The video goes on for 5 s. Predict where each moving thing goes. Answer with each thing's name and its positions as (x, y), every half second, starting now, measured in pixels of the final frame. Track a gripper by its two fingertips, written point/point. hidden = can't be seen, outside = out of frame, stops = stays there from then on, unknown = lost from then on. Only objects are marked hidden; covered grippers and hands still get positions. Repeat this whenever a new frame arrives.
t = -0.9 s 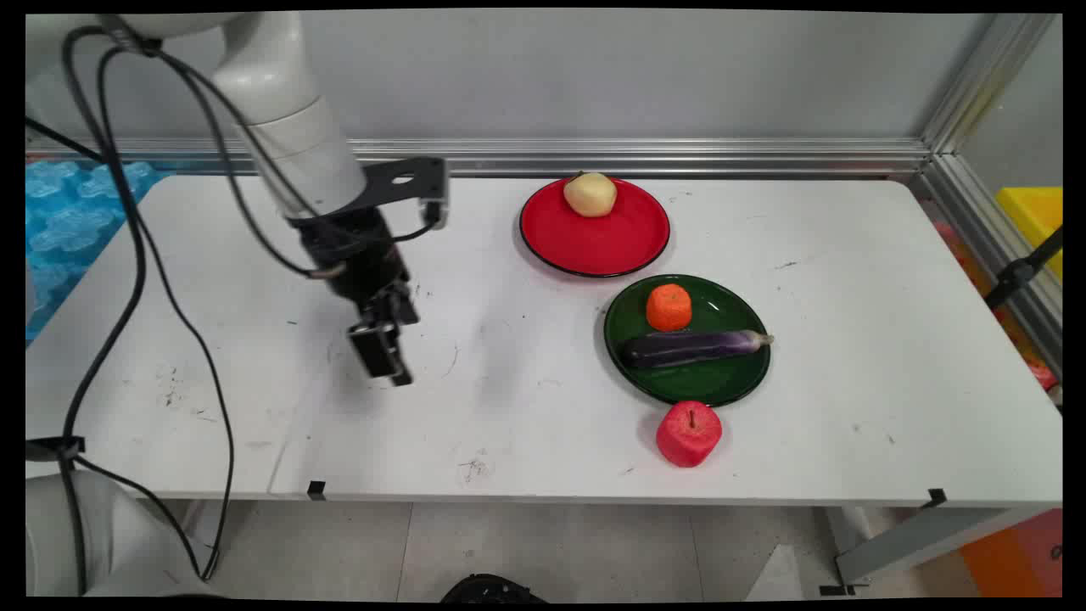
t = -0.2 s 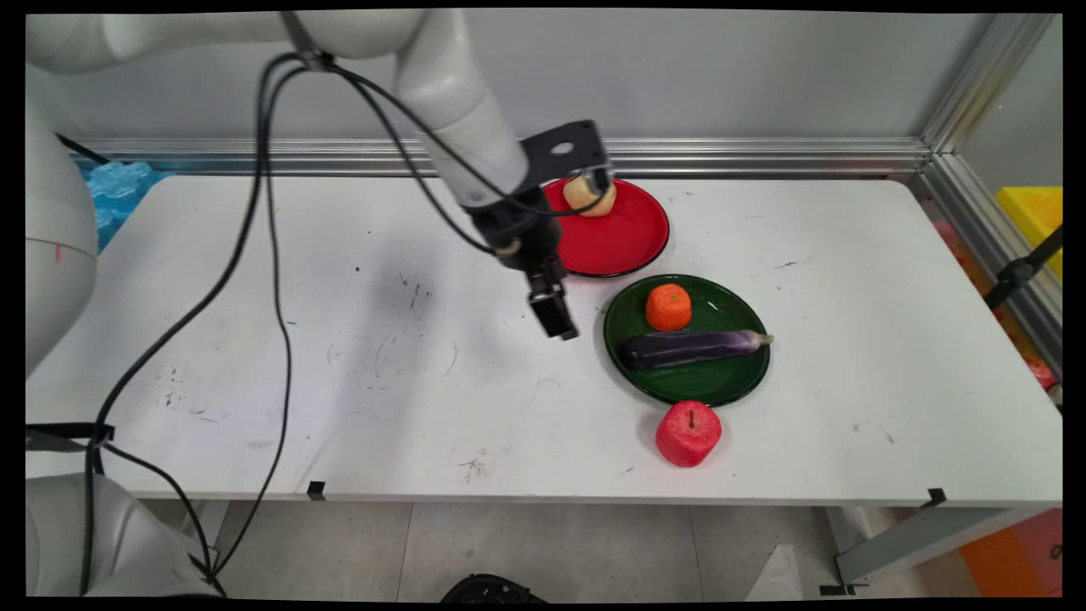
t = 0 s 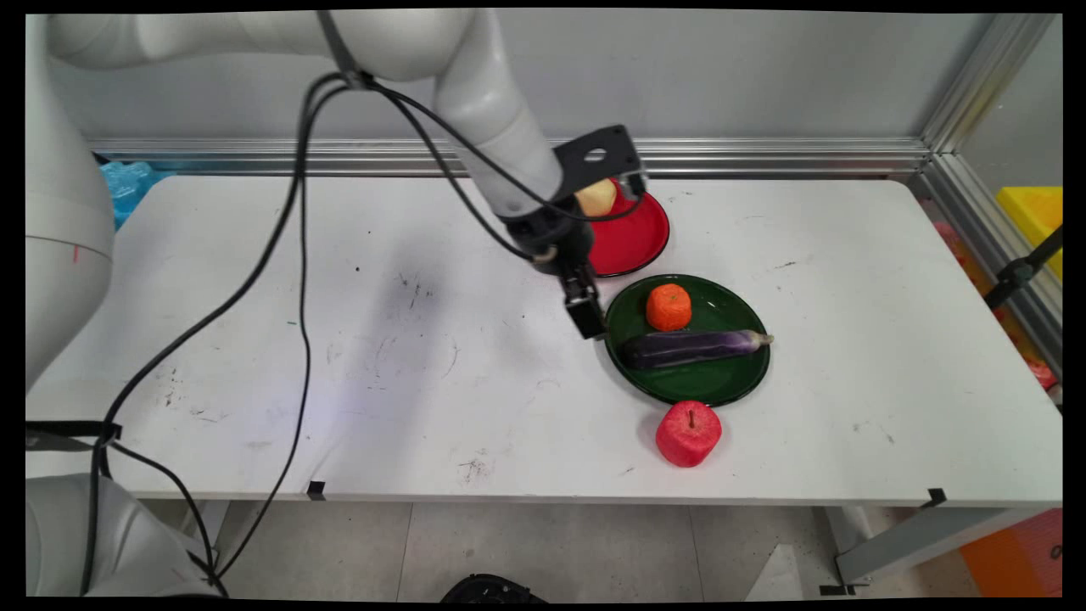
purple eggplant: (691, 348) (691, 348) (691, 348) (691, 348) (699, 349) (705, 331) (675, 278) (637, 239) (613, 220) (602, 217) (599, 216)
robot gripper: (594, 336)/(584, 290) (638, 360)/(628, 313) (655, 372)/(645, 325) (661, 373)/(651, 332) (663, 365)/(656, 341) (667, 343)/(660, 323) (636, 290)/(631, 272) (600, 251)/(596, 232) (574, 232)/(571, 213) (565, 227)/(561, 210) (562, 227)/(558, 209)

